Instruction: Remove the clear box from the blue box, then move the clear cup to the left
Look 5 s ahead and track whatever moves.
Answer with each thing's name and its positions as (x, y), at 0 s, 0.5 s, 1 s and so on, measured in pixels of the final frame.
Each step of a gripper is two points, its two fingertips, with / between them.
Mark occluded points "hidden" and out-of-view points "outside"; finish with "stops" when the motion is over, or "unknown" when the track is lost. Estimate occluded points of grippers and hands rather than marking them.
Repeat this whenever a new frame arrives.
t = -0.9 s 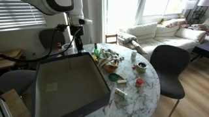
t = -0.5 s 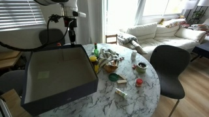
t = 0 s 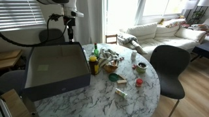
dark blue open box: (58, 70) (61, 67) (64, 64) (66, 63) (68, 62) stops
gripper: (72, 44)/(72, 44) (70, 44)/(70, 43) (74, 43)/(74, 43) (77, 44)/(77, 43) (78, 43)/(77, 43) (78, 43)/(78, 43) (78, 43)/(77, 42) (77, 38)/(75, 37) (77, 33)/(73, 31) (73, 25)/(68, 22) (67, 16)/(62, 14)

